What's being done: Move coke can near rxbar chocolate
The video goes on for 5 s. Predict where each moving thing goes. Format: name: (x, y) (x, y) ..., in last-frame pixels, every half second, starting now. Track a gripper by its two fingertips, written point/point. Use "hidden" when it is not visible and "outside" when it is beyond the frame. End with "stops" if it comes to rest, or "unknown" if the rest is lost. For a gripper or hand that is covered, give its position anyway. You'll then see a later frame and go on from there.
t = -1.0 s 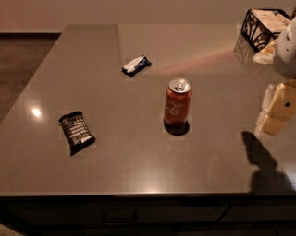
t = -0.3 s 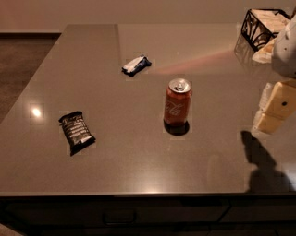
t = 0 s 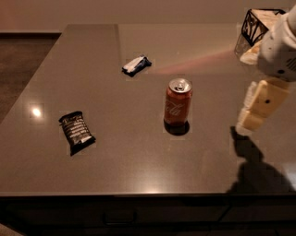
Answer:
red coke can: (178, 102) (178, 102) (178, 102) (178, 102) (178, 102) (178, 102) (175, 100) (165, 95) (142, 88) (125, 96) (116, 102)
robot gripper: (240, 132)/(241, 59) (216, 129)/(222, 63) (194, 125)/(205, 66) (181, 124)/(195, 67) (173, 121)/(188, 66) (172, 112)/(180, 77) (170, 104)/(175, 80) (160, 98)/(165, 78) (137, 92)/(142, 71) (120, 100)/(124, 79) (111, 106)/(115, 85)

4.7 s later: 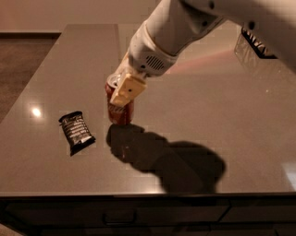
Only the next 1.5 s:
red coke can: (120, 99) (115, 103) (109, 108) (106, 111)
robot gripper: (115, 103)/(118, 82) (109, 107)/(113, 86) (104, 112)/(108, 90) (100, 114)/(104, 93)

